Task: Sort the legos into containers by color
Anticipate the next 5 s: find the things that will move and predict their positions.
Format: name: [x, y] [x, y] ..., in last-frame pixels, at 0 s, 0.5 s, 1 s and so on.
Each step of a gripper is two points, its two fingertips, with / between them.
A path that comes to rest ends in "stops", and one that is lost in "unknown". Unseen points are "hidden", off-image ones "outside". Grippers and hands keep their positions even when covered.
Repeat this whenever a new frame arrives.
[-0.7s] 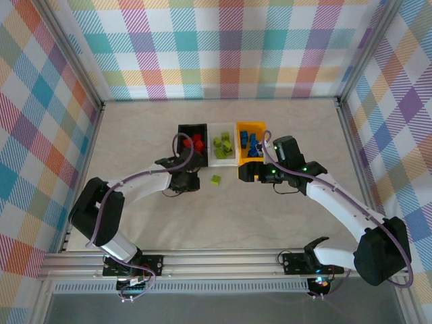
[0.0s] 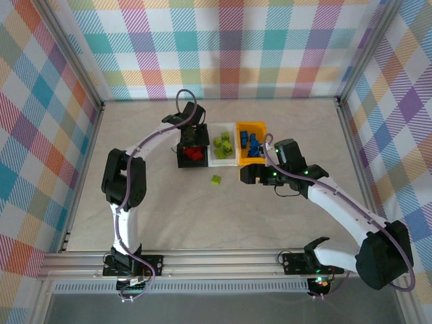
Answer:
green lego brick: [215, 180] hidden hidden hidden hidden hidden [225, 154] stops
robot's left gripper: [186, 144]/[203, 141] [205, 169]/[224, 171] [206, 182]/[221, 185] [213, 178]/[220, 179] [216, 148]/[223, 148] [211, 146]/[234, 146] [154, 143]/[178, 136] [120, 168]/[143, 161] [130, 161]/[153, 157] stops
robot's right gripper: [240, 175]/[254, 175] [243, 173]/[258, 173] [245, 173]/[261, 173] [246, 173]/[262, 173] [247, 172]/[263, 172] [247, 170]/[267, 171] [257, 165]/[279, 169] [263, 161]/[286, 165] [274, 158]/[297, 164] [295, 158]/[319, 161] [288, 157]/[311, 158]

